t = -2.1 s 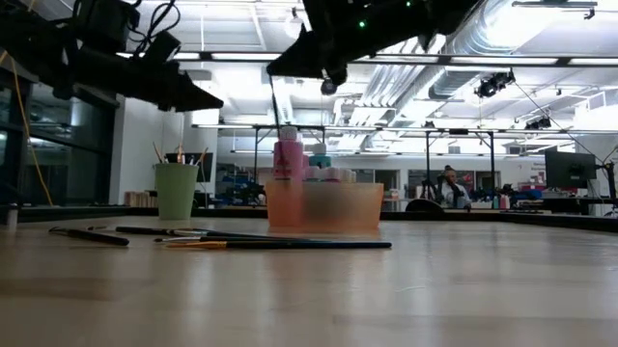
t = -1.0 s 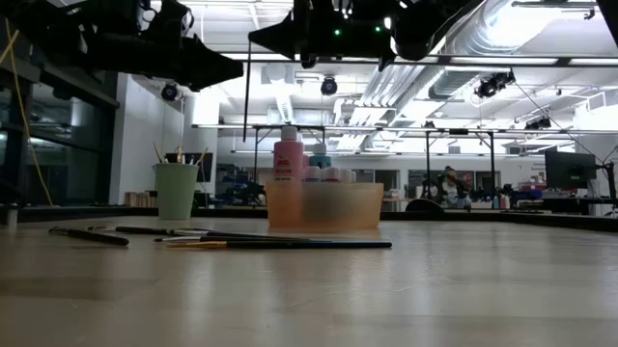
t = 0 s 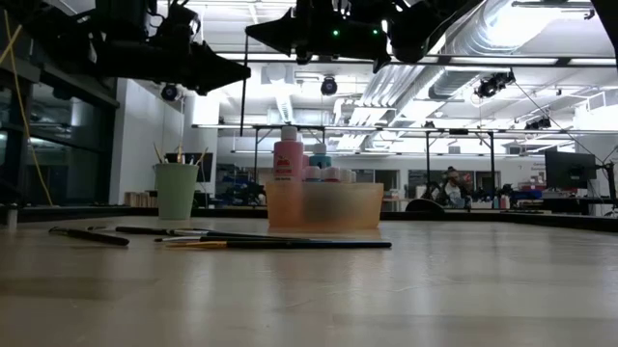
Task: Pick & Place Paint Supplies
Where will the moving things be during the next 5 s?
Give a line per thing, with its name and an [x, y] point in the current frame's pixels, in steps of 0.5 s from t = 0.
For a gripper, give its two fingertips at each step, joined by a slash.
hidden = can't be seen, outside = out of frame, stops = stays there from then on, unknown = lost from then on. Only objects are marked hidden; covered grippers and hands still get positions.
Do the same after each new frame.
thin dark paintbrush: [243, 83] [223, 98] [201, 114] [183, 127] [183, 143] [183, 168] [182, 173] stops
robot's left gripper: [250, 73]/[250, 71] [249, 77]/[249, 77] [215, 103]/[215, 103] [190, 110]/[190, 110] [183, 118]/[188, 119] [182, 112]/[194, 113] [199, 111]/[212, 111] [212, 124]/[219, 123] [212, 122]/[219, 120] [217, 122]/[222, 117] [200, 140]/[195, 132]
robot's right gripper: [249, 28]/[249, 28] [253, 44]/[254, 46] [290, 68]/[292, 77] [290, 68]/[292, 76] [290, 68]/[292, 76] [310, 90]/[311, 97] [357, 105]/[352, 115] [392, 87]/[386, 101] [437, 88]/[431, 102] [449, 100]/[444, 113] [449, 101]/[444, 114]

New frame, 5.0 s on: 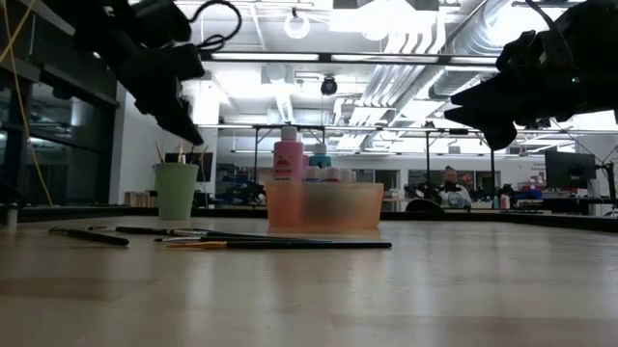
slender orange-tipped paintbrush: [228, 234] [228, 234] [228, 234] [228, 234] [228, 234] [228, 234] [228, 234] [230, 231] [228, 191] [231, 139] [234, 130]
robot's left gripper: [200, 140]/[195, 132] [203, 176]/[185, 174] [190, 214]/[165, 212] [186, 220]/[168, 220] [182, 231]/[165, 232] [170, 237]/[153, 238] [168, 237]/[152, 238] [157, 238]/[156, 238] [185, 180]/[185, 180] [196, 111]/[196, 111] [202, 108]/[202, 108]

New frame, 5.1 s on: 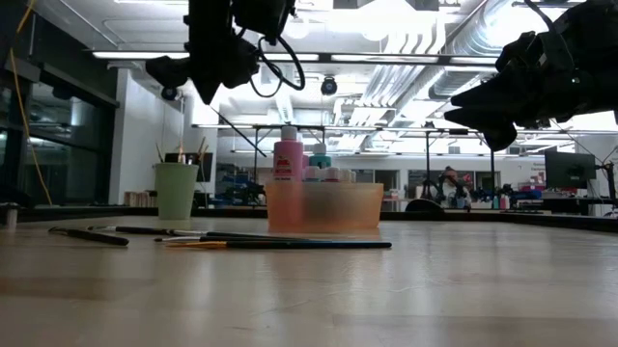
slender orange-tipped paintbrush: [235, 128] [232, 123] [224, 115] [214, 100] [206, 86] [189, 58] [165, 48] [152, 88] [161, 119] [166, 141] [168, 156]
robot's left gripper: [205, 104]/[205, 104] [210, 95]/[210, 95] [202, 84]/[202, 84] [191, 74]/[191, 74] [185, 63]/[185, 63] [166, 37]/[166, 37] [135, 23]/[135, 23] [128, 59]/[128, 59] [150, 89]/[150, 89] [160, 113]/[160, 113] [172, 112]/[157, 113]

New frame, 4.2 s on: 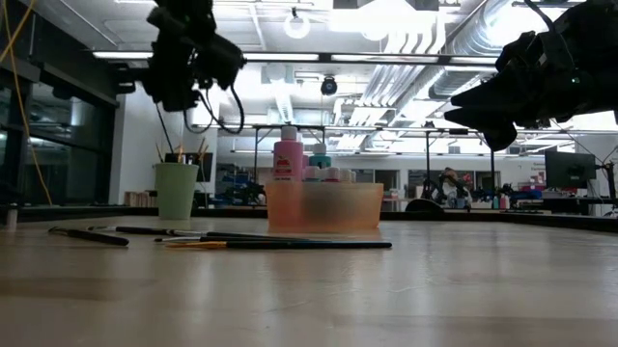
slender orange-tipped paintbrush: [164, 131] [167, 147] [169, 163] [172, 178] stops
robot's left gripper: [155, 101]/[155, 101] [162, 115]/[158, 115] [182, 109]/[164, 111] [192, 69]/[178, 78] [150, 92]/[133, 91] [24, 163]/outside [77, 189]/[31, 184] [69, 215]/[28, 211] [51, 238]/[8, 237] [27, 243]/[13, 242] [9, 242]/[8, 242]

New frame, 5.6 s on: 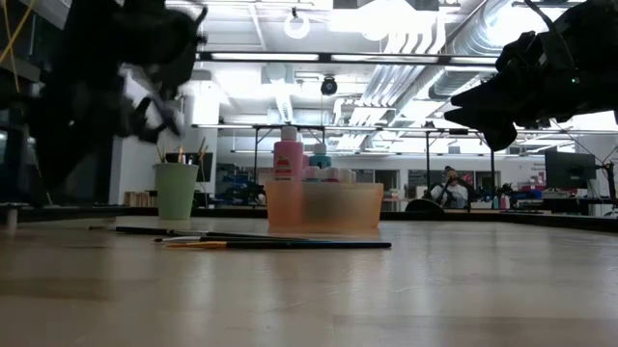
black-handled paintbrush: [73, 198] [167, 139] [190, 140] [190, 133] [180, 136] [175, 149] [176, 164] [178, 178] stops
robot's left gripper: [45, 182]/[45, 182] [137, 119]/[137, 119] [164, 115]/[164, 115] [184, 89]/[184, 89] [172, 92]/[172, 92] [174, 112]/[174, 112] [178, 118]/[166, 117] [188, 88]/[170, 93] [130, 104]/[109, 102] [91, 170]/[59, 166] [110, 204]/[80, 205]

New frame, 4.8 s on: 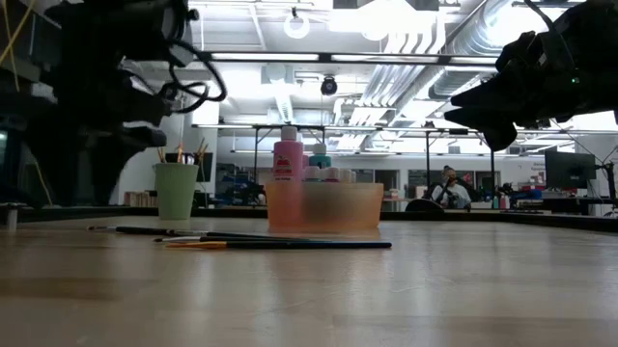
black paintbrush with silver ferrule: [143, 230] [143, 230] [143, 230] [143, 230] [142, 230] [139, 230] [154, 215] [184, 164] [195, 123] [179, 129] [180, 128]
long dark-bristled paintbrush: [241, 236] [241, 236] [241, 236] [241, 236] [240, 236] [236, 237] [226, 238] stops
robot's left gripper: [98, 199]/[66, 198] [97, 222]/[65, 226] [101, 223]/[69, 226] [104, 225]/[77, 224] [97, 235]/[73, 237] [66, 238]/[65, 238] [81, 221]/[81, 221] [152, 152]/[152, 152] [152, 103]/[152, 103] [160, 107]/[160, 107] [164, 98]/[164, 98]

